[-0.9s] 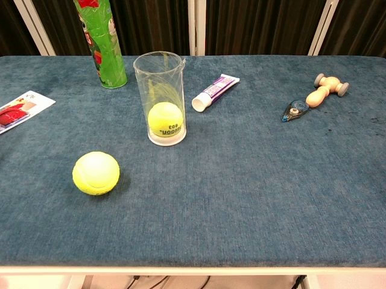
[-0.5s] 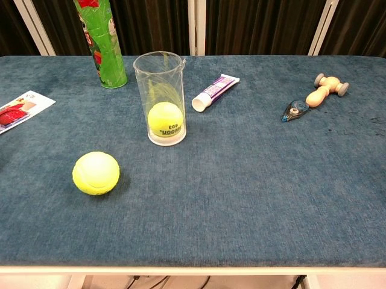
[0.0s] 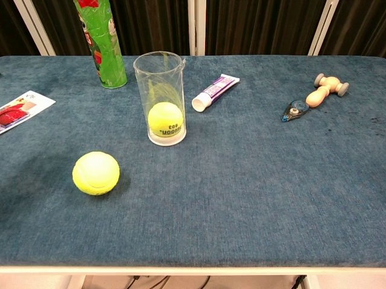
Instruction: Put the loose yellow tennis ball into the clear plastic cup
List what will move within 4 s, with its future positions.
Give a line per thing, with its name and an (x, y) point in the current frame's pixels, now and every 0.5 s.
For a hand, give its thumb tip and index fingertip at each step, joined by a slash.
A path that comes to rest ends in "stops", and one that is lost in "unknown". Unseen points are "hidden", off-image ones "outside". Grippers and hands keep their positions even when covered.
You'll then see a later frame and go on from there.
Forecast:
yellow tennis ball: (96, 173) (96, 173) (96, 173) (93, 175) (77, 154) (39, 44) (156, 23) (160, 36) (156, 90)
black and white robot hand: outside (67, 194)/(122, 118) (83, 204)/(131, 147) (95, 204)/(126, 167) (88, 182)/(106, 152) (63, 78)/(77, 37) (171, 55)/(183, 31) (175, 64)/(185, 40) (163, 67)/(196, 14)

